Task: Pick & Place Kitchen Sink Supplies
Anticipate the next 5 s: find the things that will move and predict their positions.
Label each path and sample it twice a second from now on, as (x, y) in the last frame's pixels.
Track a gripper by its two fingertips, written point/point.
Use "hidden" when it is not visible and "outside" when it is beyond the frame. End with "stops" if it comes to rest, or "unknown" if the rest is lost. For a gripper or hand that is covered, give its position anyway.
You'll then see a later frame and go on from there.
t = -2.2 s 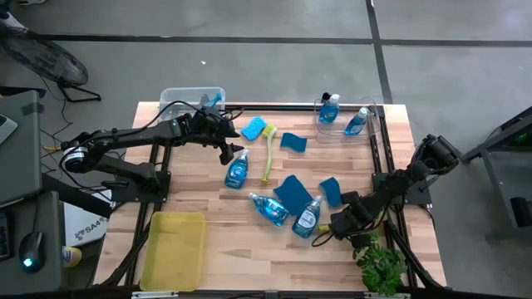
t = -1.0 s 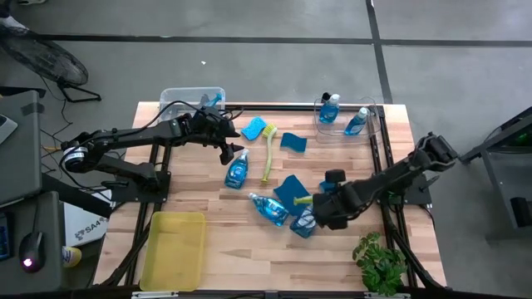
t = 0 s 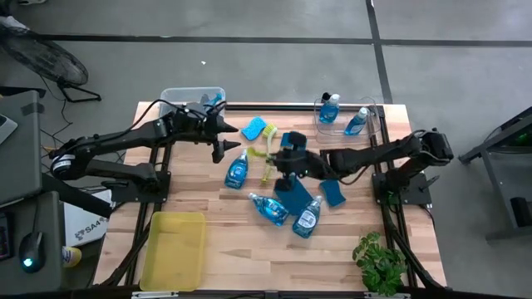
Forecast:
green dish wand: (267, 158) (262, 142) (254, 140) (254, 139) (253, 138) (252, 138) (249, 133) (246, 128) (244, 124) (228, 111) (213, 99)
robot's left gripper: (239, 130)/(241, 143) (247, 126)/(246, 141) (248, 123)/(247, 138) (251, 124)/(249, 139) (254, 129)/(251, 144) (257, 132)/(256, 140) (257, 133)/(257, 139) (257, 127)/(258, 132) (248, 114)/(250, 119) (223, 91)/(226, 96) (205, 82)/(209, 86)
robot's right gripper: (268, 157)/(269, 155) (263, 143)/(264, 141) (254, 139)/(255, 137) (251, 138)/(252, 136) (251, 138)/(251, 137) (251, 140)/(251, 138) (251, 142)/(252, 138) (255, 137)/(260, 126) (270, 134)/(277, 124) (276, 143)/(283, 133) (277, 150)/(283, 141)

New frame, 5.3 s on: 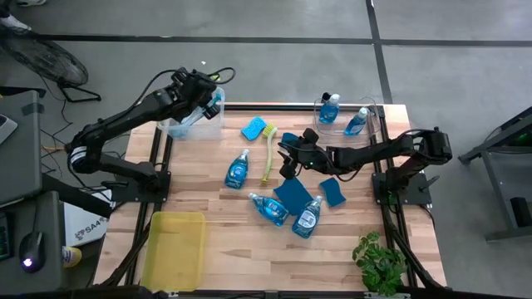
green dish wand: (204, 91) (198, 100) (193, 109) (191, 112) (192, 112) stops
robot's left gripper: (202, 84)/(205, 88) (199, 95)/(202, 98) (198, 101)/(201, 104) (200, 102)/(204, 108) (195, 100)/(202, 110) (186, 94)/(195, 104) (189, 96)/(199, 105) (200, 111)/(208, 122) (199, 124)/(206, 136) (199, 130)/(204, 143) (196, 132)/(202, 144)
robot's right gripper: (278, 151)/(284, 142) (278, 152)/(284, 143) (278, 152)/(284, 143) (278, 152)/(284, 143) (278, 151)/(284, 142) (278, 150)/(284, 141) (279, 150)/(285, 141) (277, 154)/(282, 146) (273, 148)/(280, 142) (271, 144)/(279, 137) (266, 156)/(274, 151)

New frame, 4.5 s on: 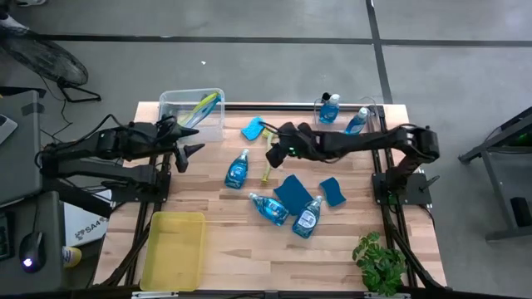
green and white dish brush: (269, 152) (269, 152) (269, 152) (269, 152) (270, 153) (270, 153) (265, 155) (265, 154) (264, 154) (260, 155) (255, 156)
light blue sponge: (254, 128) (254, 128) (254, 128) (254, 128) (254, 128) (254, 128) (240, 132) stops
robot's left gripper: (199, 130)/(204, 143) (196, 132)/(202, 144) (195, 134)/(201, 146) (194, 134)/(201, 146) (194, 134)/(201, 146) (194, 134)/(201, 146) (195, 134)/(201, 146) (195, 134)/(201, 146) (204, 138)/(211, 150) (229, 142)/(234, 156) (240, 146)/(243, 159)
robot's right gripper: (271, 144)/(279, 137) (266, 156)/(274, 151) (267, 156)/(275, 152) (266, 158)/(274, 154) (265, 161)/(273, 157) (268, 164)/(274, 160) (270, 163)/(273, 161) (274, 157)/(277, 155) (273, 154)/(274, 151) (266, 151)/(266, 148) (259, 150)/(258, 148)

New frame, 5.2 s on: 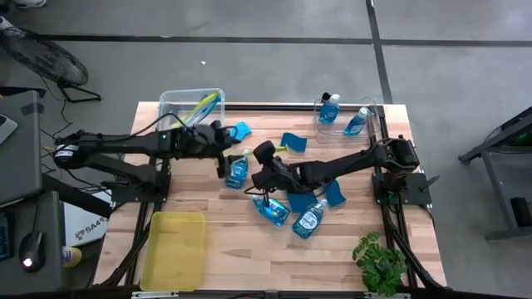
green and white dish brush: (253, 157) (245, 160) (245, 159) (245, 159) (245, 156) (240, 144) (223, 126) (206, 108) (197, 103) (194, 104) (192, 105)
robot's left gripper: (241, 142)/(244, 155) (247, 150)/(247, 162) (250, 154)/(249, 162) (249, 158)/(249, 159) (248, 154)/(248, 156) (242, 142)/(242, 144) (223, 124)/(224, 126) (203, 102)/(204, 104) (195, 99)/(197, 101) (192, 96)/(194, 98) (189, 100)/(190, 101)
robot's right gripper: (258, 152)/(257, 149) (250, 156)/(249, 154) (251, 155)/(250, 153) (251, 156)/(250, 153) (255, 152)/(254, 145) (270, 133)/(277, 122) (277, 141)/(284, 130) (273, 144)/(279, 133) stops

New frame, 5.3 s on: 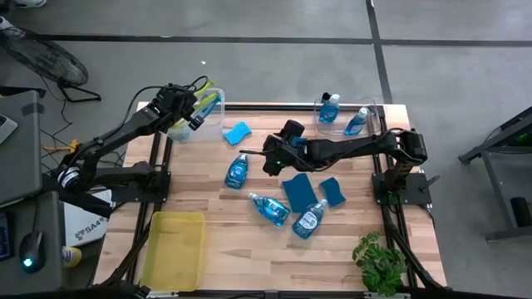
robot's left gripper: (188, 100)/(189, 102) (191, 104)/(193, 105) (188, 103)/(193, 108) (185, 100)/(193, 108) (198, 106)/(205, 114) (214, 133)/(217, 141) (218, 148)/(222, 156) (219, 155)/(224, 161) (221, 161)/(225, 170) (224, 166)/(226, 176) (227, 169)/(229, 179)
robot's right gripper: (268, 145)/(274, 135) (268, 146)/(274, 135) (268, 146)/(274, 135) (267, 148)/(273, 137) (260, 169)/(260, 157) (256, 174)/(253, 162) (254, 175)/(248, 167) (251, 173)/(245, 165) (257, 158)/(258, 148) (257, 168)/(262, 159) (253, 167)/(259, 164)

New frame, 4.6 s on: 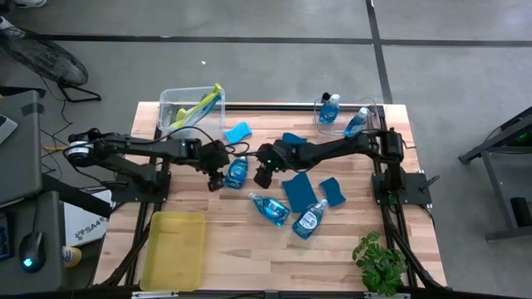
robot's left gripper: (223, 167)/(226, 177) (229, 169)/(230, 179) (229, 168)/(231, 178) (228, 167)/(231, 175) (225, 168)/(229, 177) (226, 168)/(229, 177) (226, 168)/(230, 177) (220, 169)/(224, 177) (219, 174)/(225, 180) (220, 176)/(225, 182) (226, 181)/(231, 187)
robot's right gripper: (256, 168)/(262, 159) (254, 167)/(260, 165) (250, 165)/(256, 163) (251, 163)/(257, 161) (245, 166)/(252, 164) (236, 170)/(242, 167) (231, 175)/(237, 171) stops

